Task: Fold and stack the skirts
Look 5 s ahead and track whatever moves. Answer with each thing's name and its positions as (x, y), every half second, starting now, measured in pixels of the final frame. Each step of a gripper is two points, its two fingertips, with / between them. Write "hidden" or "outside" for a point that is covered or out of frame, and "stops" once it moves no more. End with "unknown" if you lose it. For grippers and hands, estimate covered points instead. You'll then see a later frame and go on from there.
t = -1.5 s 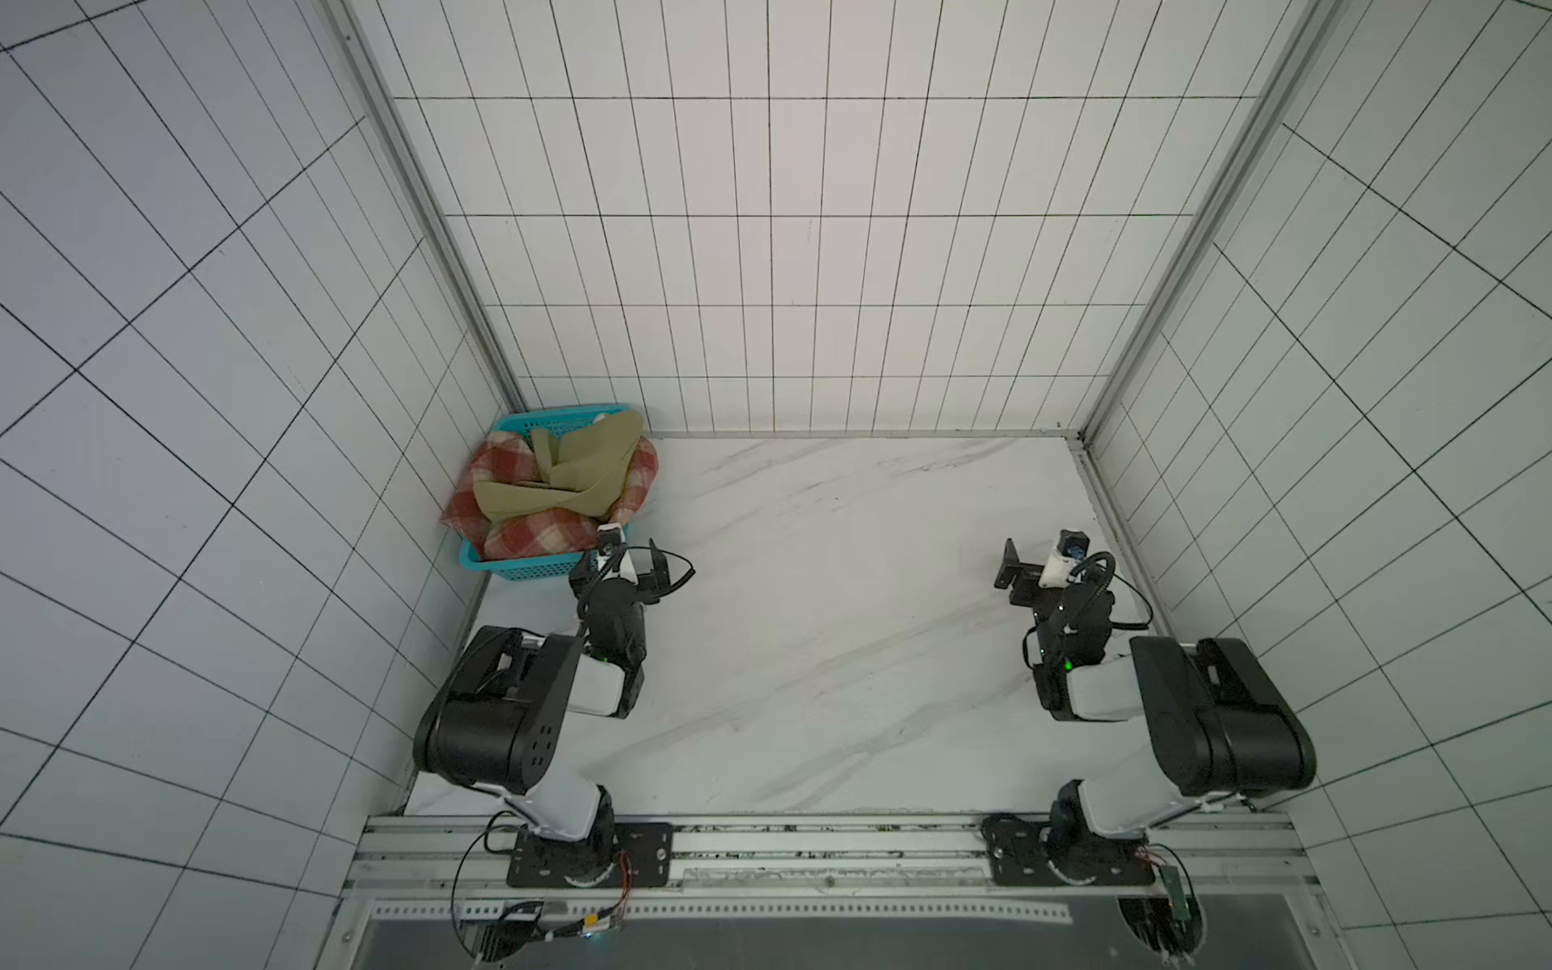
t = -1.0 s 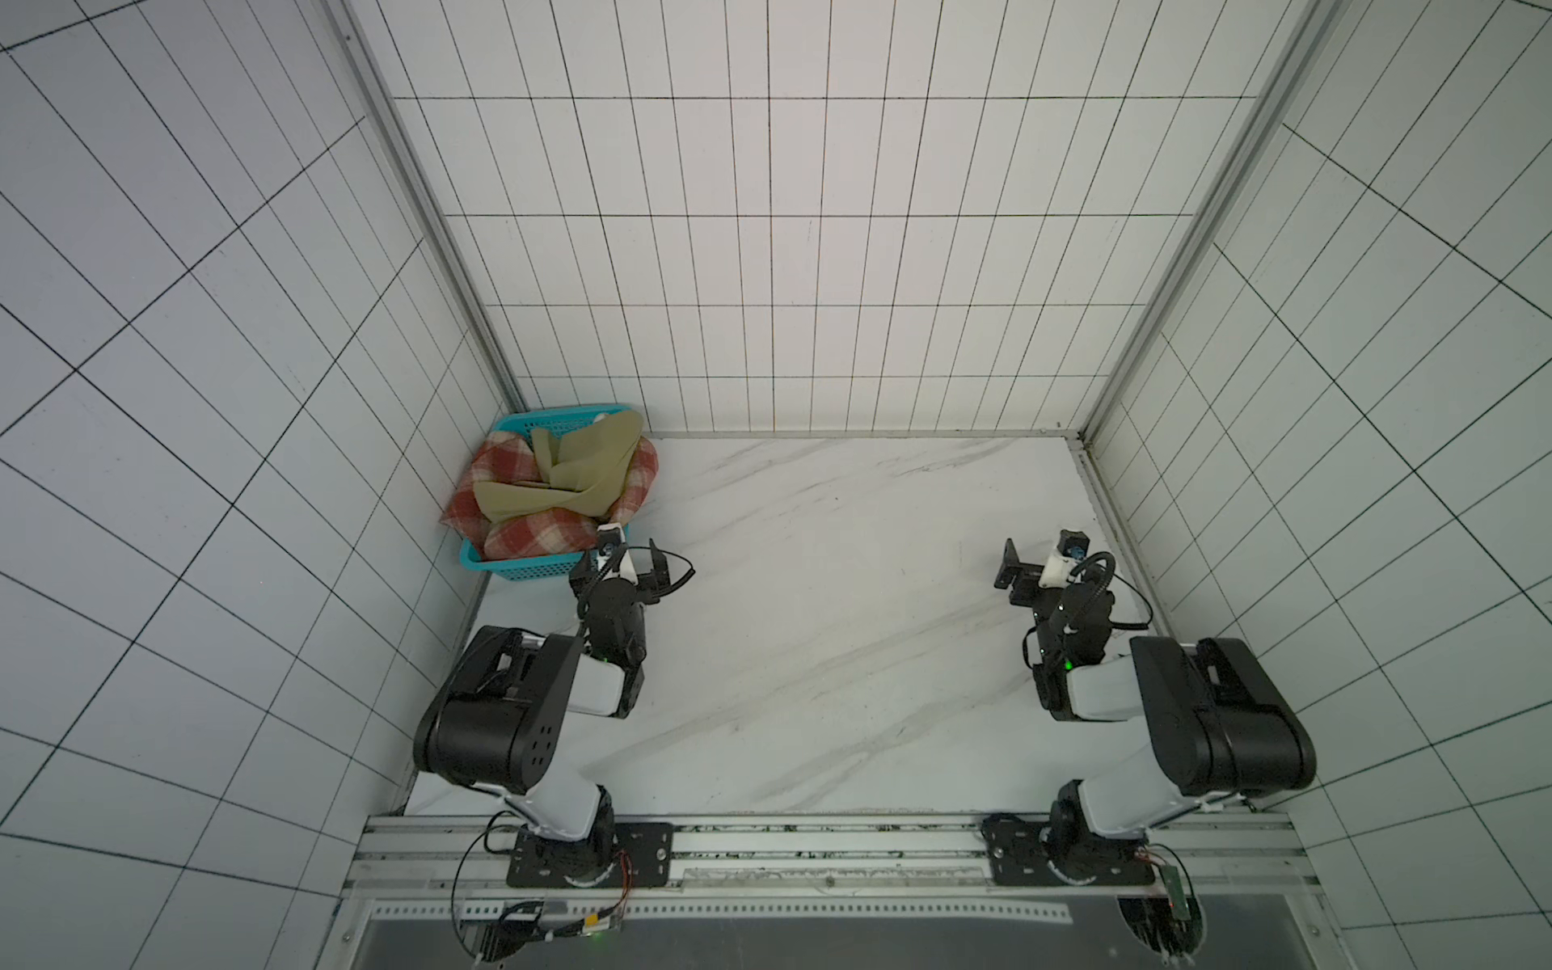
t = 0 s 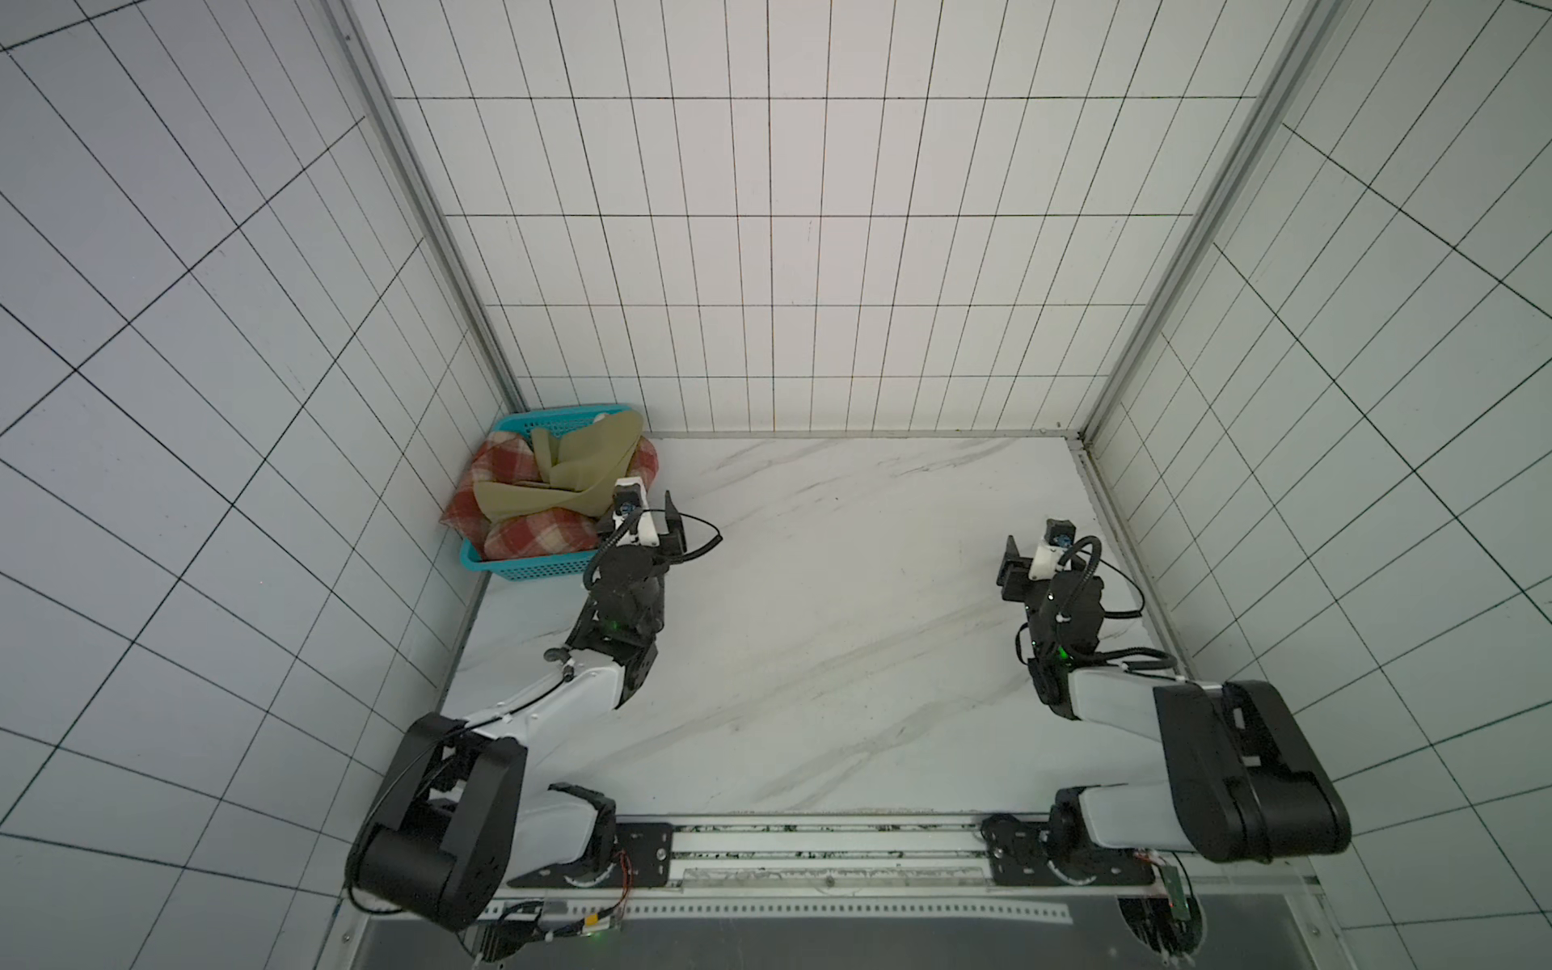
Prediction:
olive green skirt: (565, 473) (565, 473) (565, 473) (565, 473) (565, 473) (565, 473) (575, 445) (611, 418) (657, 418) (740, 457) (861, 538)
robot's left gripper: (622, 500)/(665, 496) (558, 440)/(602, 422) (586, 454)/(621, 440) (592, 458)/(631, 444) (593, 462)/(634, 452) (613, 466)/(614, 466) (589, 386)/(589, 386) (595, 278)/(595, 278) (607, 262)/(608, 262) (746, 288)/(747, 288) (821, 409)/(821, 409)
robot's right gripper: (1017, 537)/(1060, 542) (1001, 490)/(1043, 494) (987, 481)/(1027, 484) (954, 484)/(987, 486) (950, 481)/(984, 483) (952, 478)/(986, 479) (961, 465)/(995, 467) (977, 451)/(1014, 453) (982, 451)/(1019, 453) (993, 449)/(1032, 452) (1003, 454)/(1044, 457)

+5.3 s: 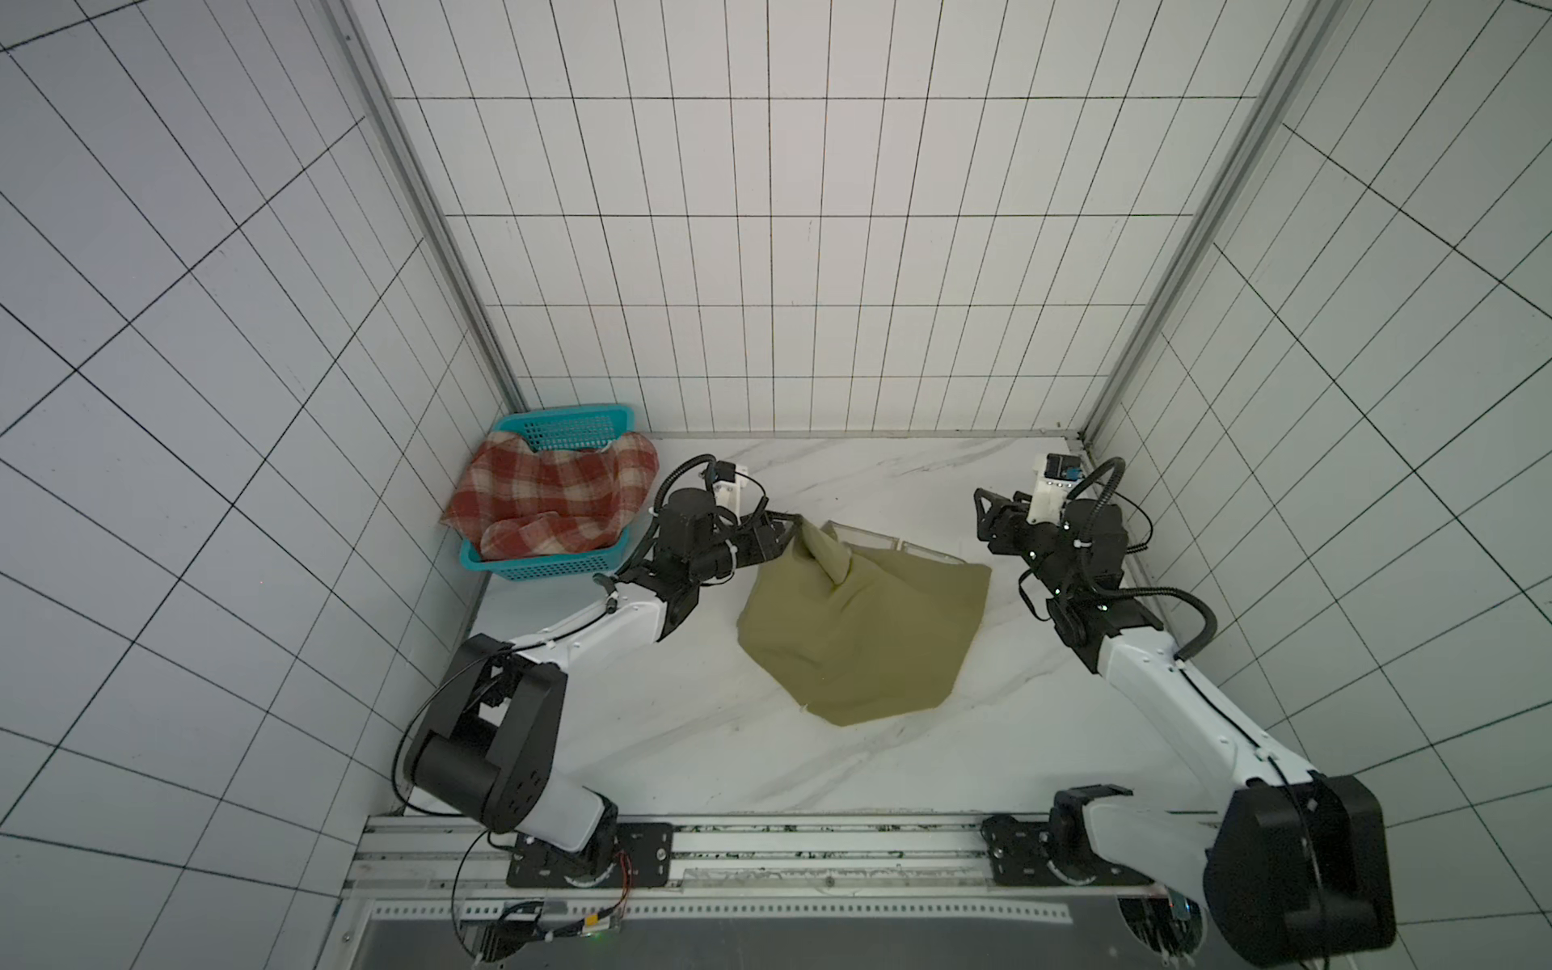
olive green skirt: (861, 623) (851, 628) (851, 628) (851, 628) (851, 628) (841, 609) (835, 592) (834, 589) (836, 589) (842, 585) (861, 570)
robot's left gripper: (784, 523)/(800, 519) (744, 595)/(768, 587) (741, 642)/(767, 633) (746, 637)/(768, 629) (749, 629)/(770, 620) (747, 626)/(767, 616) (733, 626)/(756, 614) (728, 672)/(755, 662) (748, 662)/(755, 660) (774, 641)/(774, 641) (810, 584)/(810, 584)
robot's right gripper: (981, 489)/(1016, 492) (937, 571)/(966, 576) (931, 615)/(957, 624) (936, 630)/(962, 642) (935, 651)/(958, 661) (929, 616)/(929, 616) (920, 545)/(942, 551) (928, 587)/(951, 593) (913, 629)/(933, 634) (911, 633)/(912, 633) (907, 604)/(923, 608)

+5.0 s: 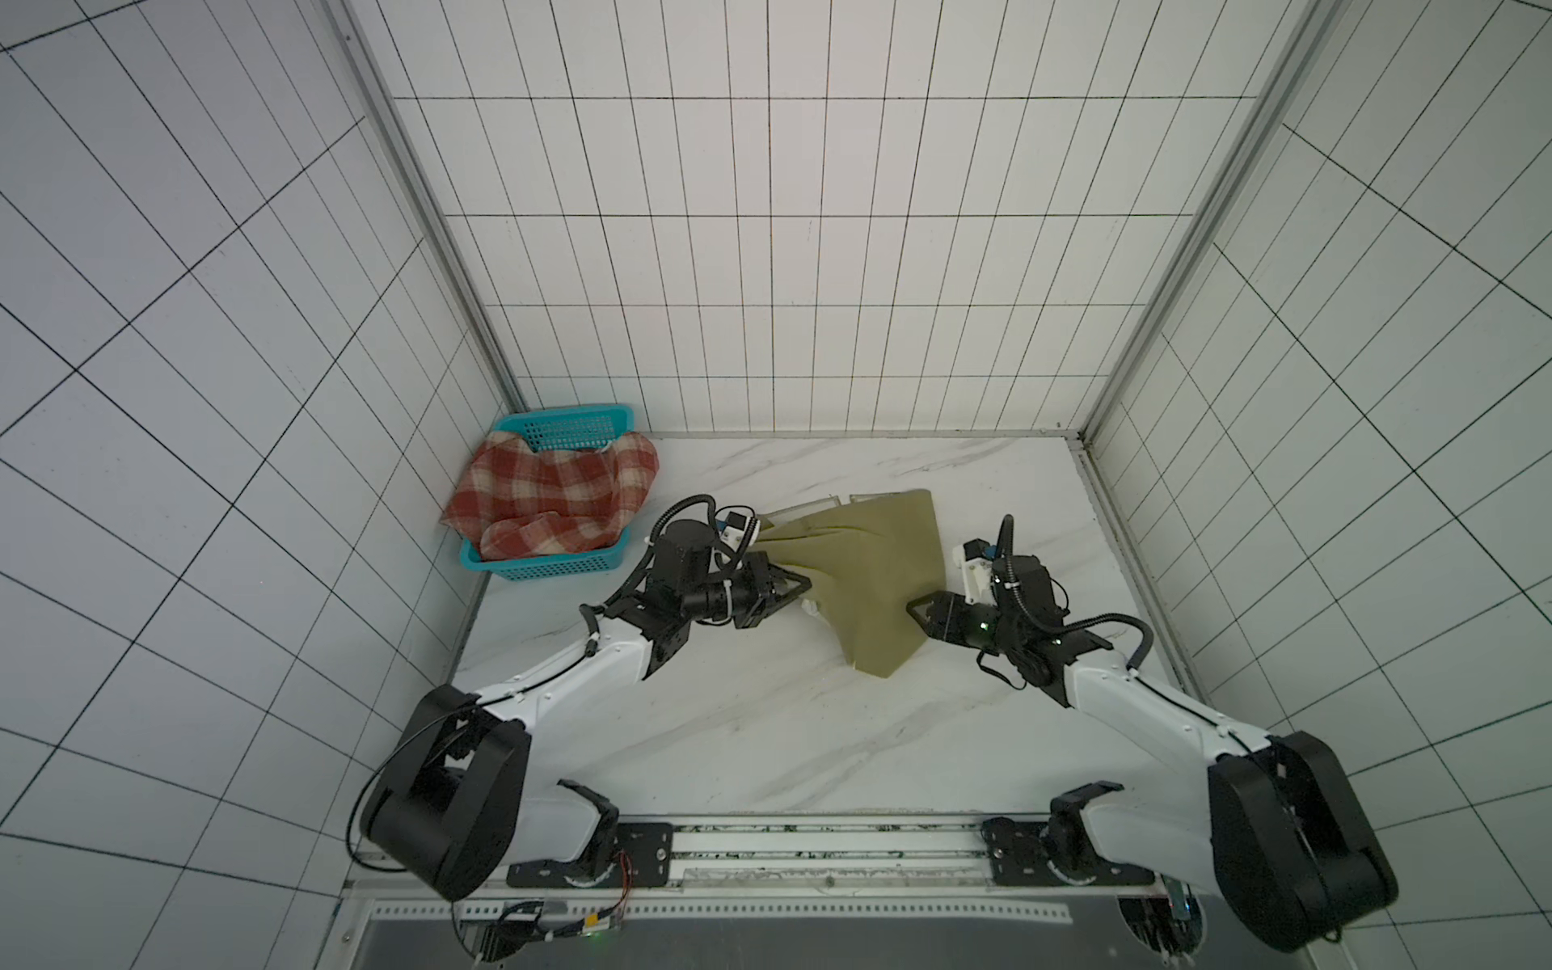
robot's left gripper: (810, 584)/(810, 584) (823, 547)/(823, 547) (831, 513)/(831, 512) (832, 507)/(832, 507) (840, 497)/(840, 496) (815, 496)/(815, 496) (791, 605)/(794, 594) (754, 628)/(773, 613) (739, 643)/(762, 639) (749, 605)/(766, 603) (757, 616)/(783, 617)
robot's right gripper: (907, 604)/(923, 608) (882, 640)/(910, 638) (872, 662)/(905, 656) (869, 645)/(902, 643) (879, 622)/(891, 622) (897, 625)/(897, 625) (893, 650)/(893, 650) (891, 601)/(891, 601) (890, 596)/(890, 596) (896, 589)/(896, 589) (899, 587)/(899, 587)

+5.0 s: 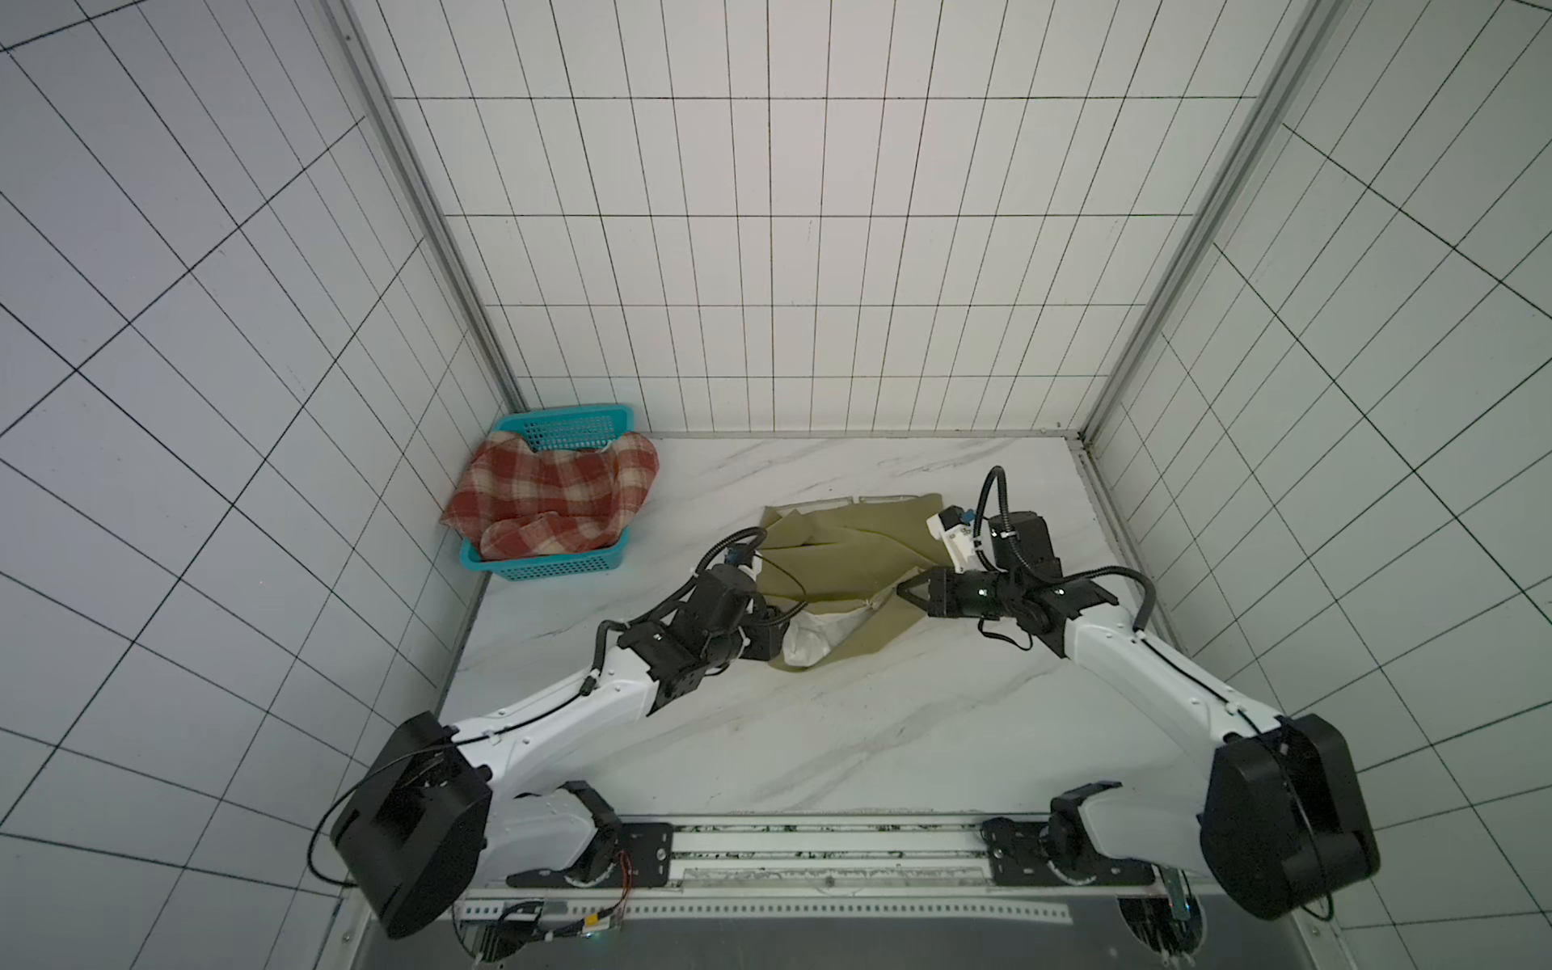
olive green skirt: (839, 580) (839, 580) (857, 566) (853, 545) (818, 539) (841, 440) (825, 517) (808, 556) stops
robot's left gripper: (760, 619)/(787, 621) (758, 615)/(781, 618) (766, 574)/(767, 574) (746, 471)/(747, 471) (725, 436)/(726, 436) (745, 341)/(746, 341) (738, 536)/(739, 537) (696, 626)/(723, 622) (710, 637)/(726, 634) (717, 637)/(730, 634) (750, 659)/(762, 658)
robot's right gripper: (899, 587)/(899, 587) (900, 586)/(900, 586) (910, 584)/(910, 584) (958, 505)/(958, 505) (968, 472)/(968, 472) (965, 363)/(965, 363) (935, 551)/(937, 551) (944, 599)/(969, 604) (904, 618)/(926, 621) (898, 629)/(899, 629) (929, 620)/(929, 620)

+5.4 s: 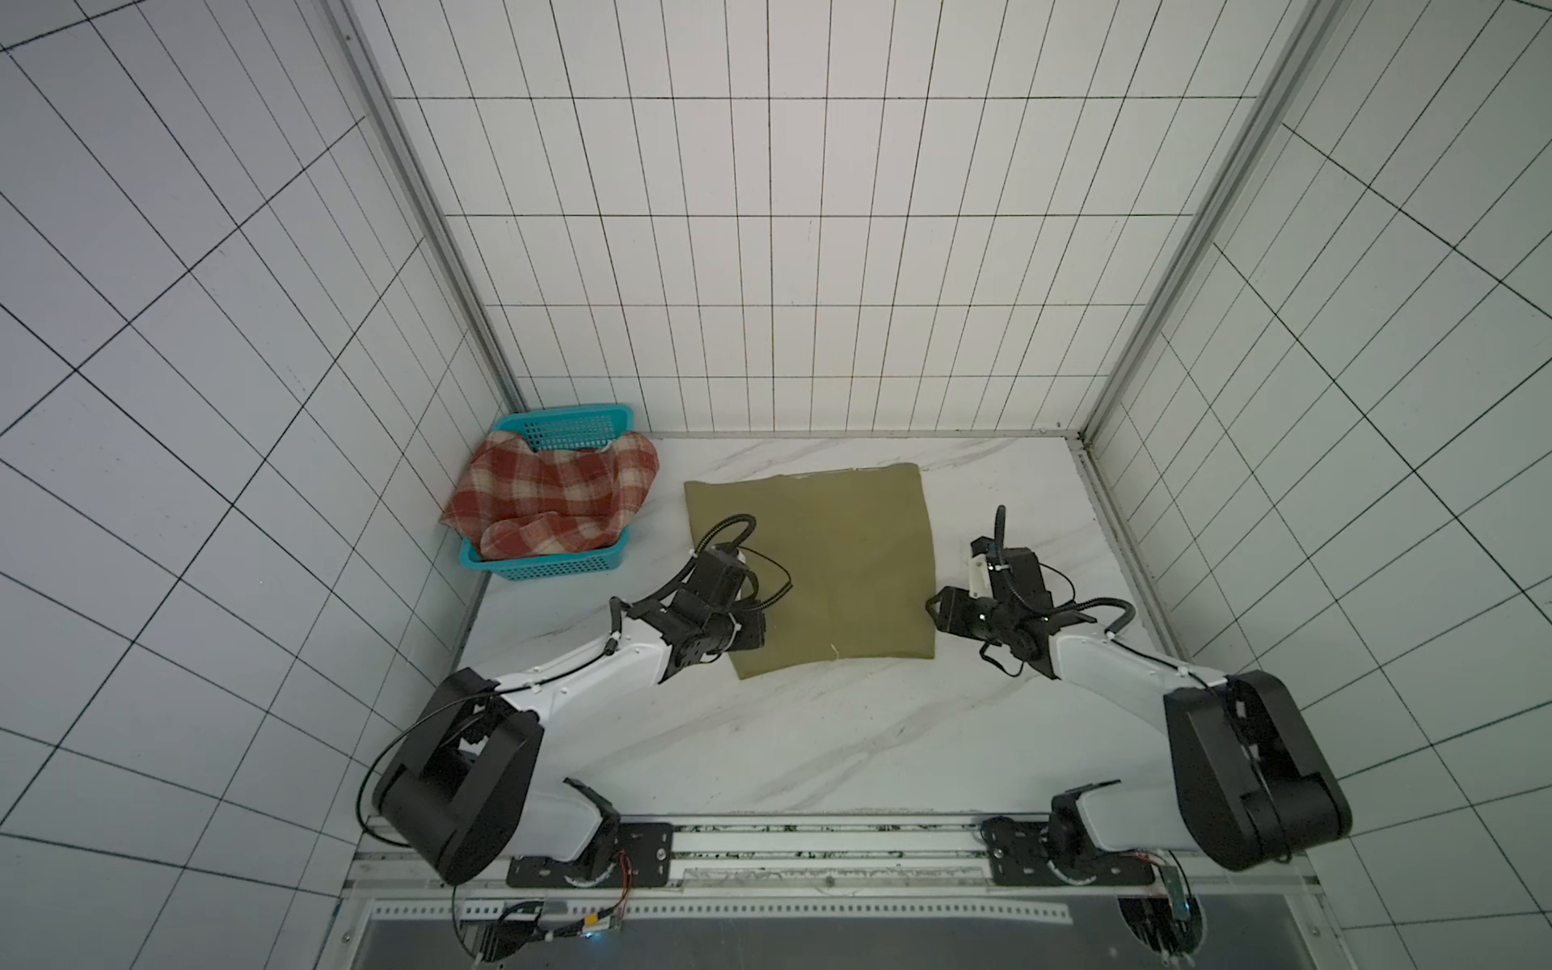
robot's left gripper: (751, 625)/(764, 624) (748, 636)/(760, 636) (770, 656)/(781, 656) (809, 675)/(819, 676) (858, 679)/(868, 680) (808, 612)/(819, 609) (685, 578)/(701, 565) (665, 581)/(678, 570) (669, 573)/(683, 561) (674, 576)/(688, 564) (678, 594)/(693, 581)
robot's right gripper: (926, 601)/(947, 605) (922, 608)/(922, 608) (925, 606)/(925, 606) (936, 579)/(936, 579) (930, 573)/(940, 575) (900, 624)/(913, 624) (886, 637)/(900, 636) (880, 648)/(893, 647) stops

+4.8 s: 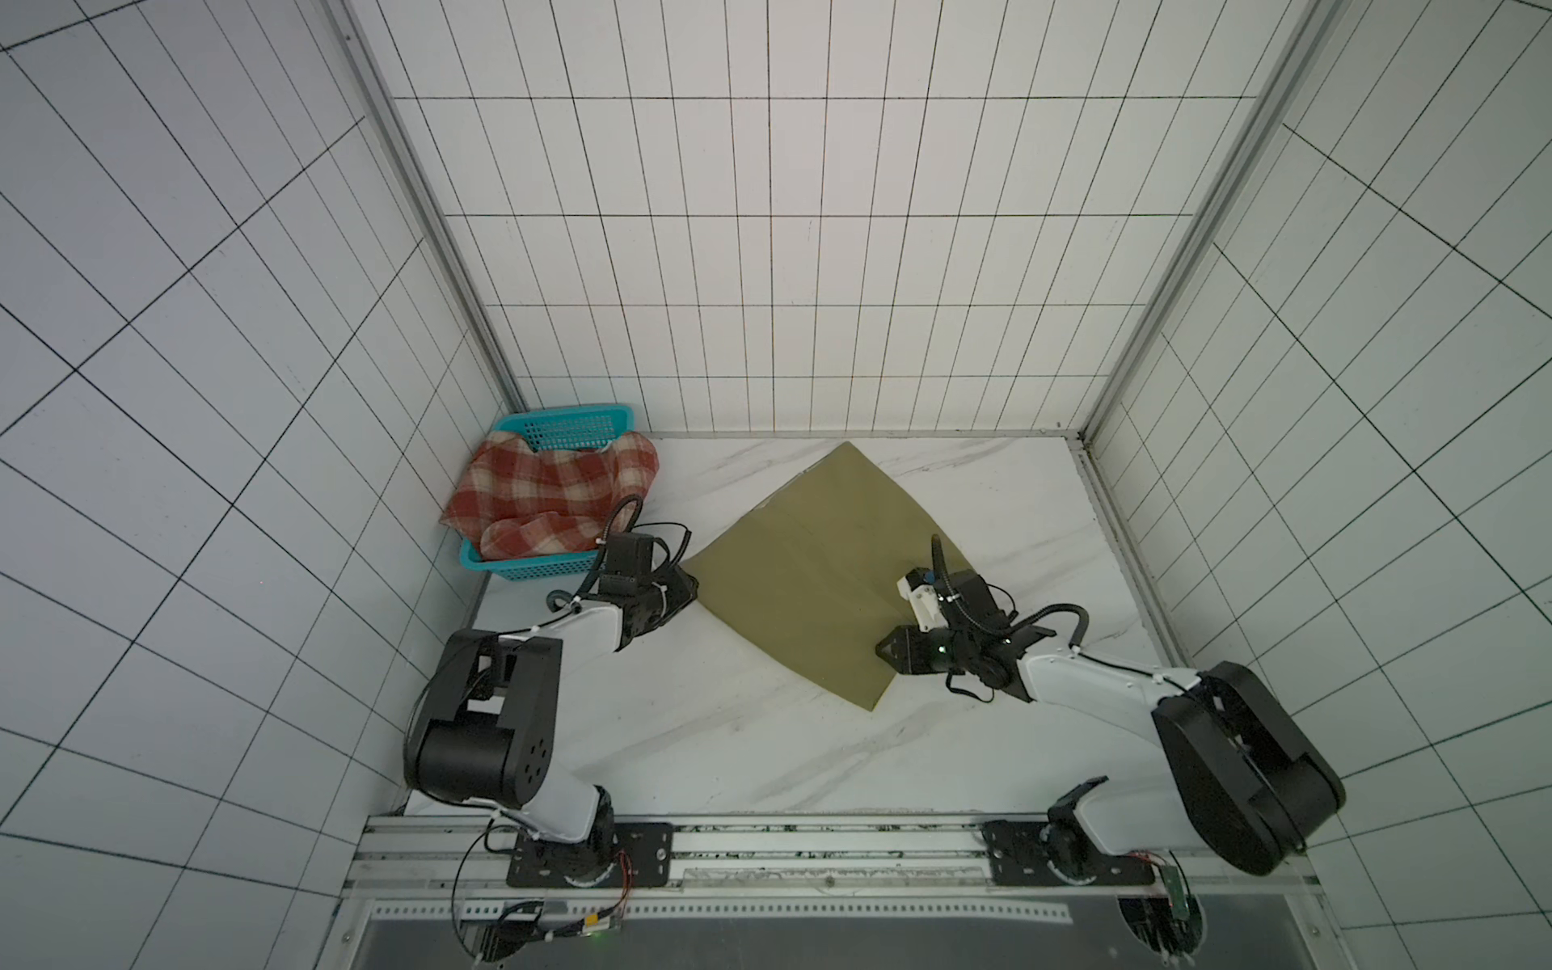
olive green skirt: (834, 570) (834, 570) (834, 570) (834, 570) (834, 570) (834, 570) (834, 570) (834, 570) (839, 572) (822, 580) (786, 604)
robot's left gripper: (680, 596)/(696, 583) (677, 594)/(691, 582) (680, 588)/(686, 583) (686, 582)/(686, 582) (688, 579)/(689, 578) (691, 573)/(692, 573) (693, 571)/(694, 571) (694, 570)/(695, 570) (692, 542)/(693, 541) (666, 535)/(667, 535) (643, 537)/(644, 537)
robot's right gripper: (873, 647)/(887, 646) (873, 644)/(887, 643) (873, 645)/(887, 644) (873, 662)/(892, 656) (845, 679)/(866, 664) (843, 687)/(863, 671) (843, 694)/(861, 679) (850, 688)/(851, 688) (854, 682)/(854, 682) (833, 699)/(833, 699) (806, 726)/(806, 726)

